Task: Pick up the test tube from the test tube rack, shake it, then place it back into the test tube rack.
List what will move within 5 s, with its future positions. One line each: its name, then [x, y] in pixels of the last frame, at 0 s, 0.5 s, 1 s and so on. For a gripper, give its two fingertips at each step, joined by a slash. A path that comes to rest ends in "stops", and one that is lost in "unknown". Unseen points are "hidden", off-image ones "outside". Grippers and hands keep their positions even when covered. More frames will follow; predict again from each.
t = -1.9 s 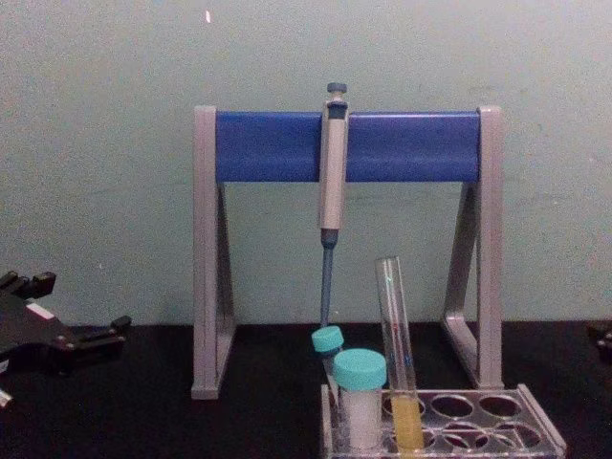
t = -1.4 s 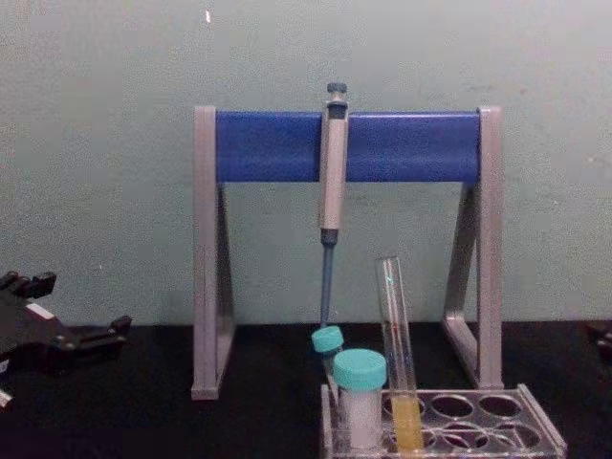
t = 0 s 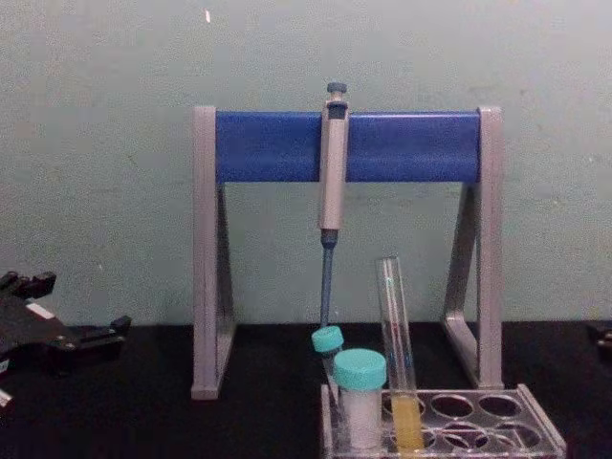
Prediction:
glass test tube with yellow liquid: [401, 368] [401, 368] [401, 368] [401, 368] [401, 368] [401, 368] [401, 368] [401, 368] [405, 367] [408, 367] [412, 362]
robot's right gripper: [595, 328]/outside [595, 328]/outside [587, 346]/outside [516, 360]/[584, 315] [425, 352]/[485, 314] [379, 343]/[437, 310] [361, 344]/[418, 311] [355, 342]/[412, 308] [361, 337]/[405, 311] [377, 329]/[395, 318] [380, 328]/[394, 319]

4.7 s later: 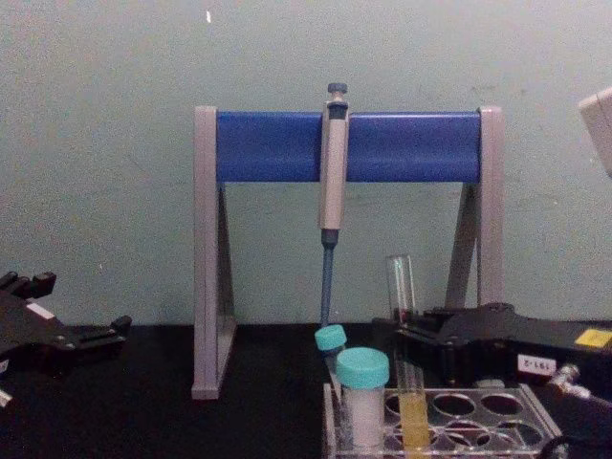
glass test tube with yellow liquid: [409, 366] [413, 358] [417, 351] [426, 313] [438, 243] [454, 228] [486, 240] [445, 260] [427, 243] [455, 240] [491, 261]
robot's right gripper: [379, 328]/[394, 319] [381, 325]/[395, 316] [391, 312]/[406, 304] [401, 258]/[417, 251] [417, 184]/[432, 179] [420, 175]/[435, 170] [463, 184]/[479, 179] [427, 212]/[442, 205] [402, 187]/[417, 183] [431, 185]/[447, 180] [483, 209]/[499, 204]

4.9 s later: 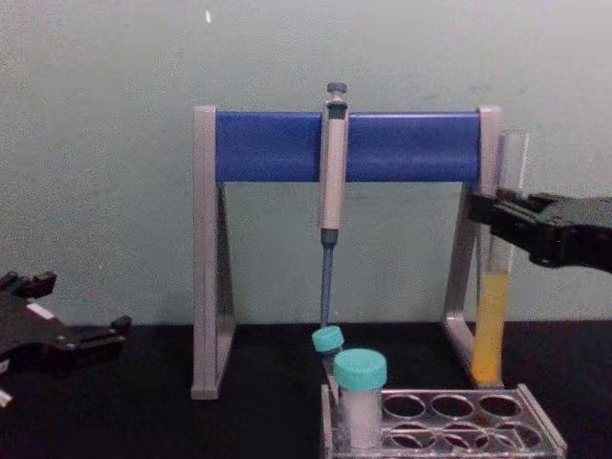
glass test tube with yellow liquid: [498, 257] [463, 277] [436, 256] [455, 242] [494, 243] [507, 278] [432, 262] [448, 234] [464, 231] [465, 232] [463, 238]
robot's right gripper: [478, 203]/[494, 198] [450, 225]/[466, 219] [407, 199]/[422, 194] [439, 189]/[455, 185] [475, 190]/[491, 186] [483, 219]/[499, 213] [412, 206]/[428, 201] [430, 181]/[446, 177] [446, 179]/[462, 175] stops

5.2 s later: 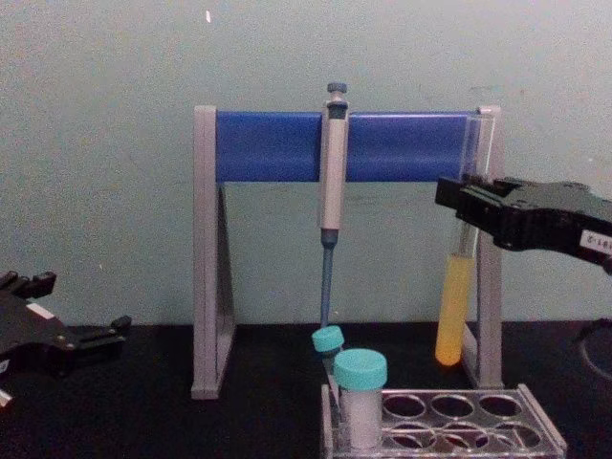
glass test tube with yellow liquid: [463, 240] [451, 262] [435, 284] [425, 305] [422, 332] [419, 353] [417, 367] [412, 369] [406, 368] stops
robot's right gripper: [444, 187]/[460, 182] [434, 204]/[448, 198] [411, 226]/[425, 219] [402, 244]/[416, 238] [398, 278]/[412, 270] [393, 311]/[407, 303] [392, 332]/[405, 323] [392, 333]/[405, 325] [379, 340]/[412, 320] [368, 348]/[424, 313] [376, 304]/[434, 272]

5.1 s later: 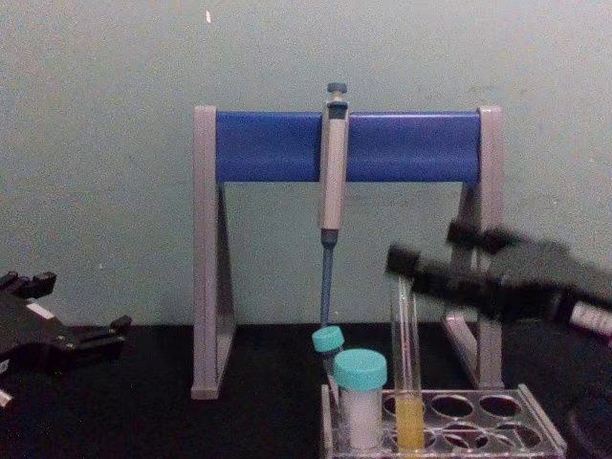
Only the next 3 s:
robot's right gripper: [392, 258]/[453, 229] [523, 199]/[609, 175] [551, 335]/outside [560, 401]/outside stops

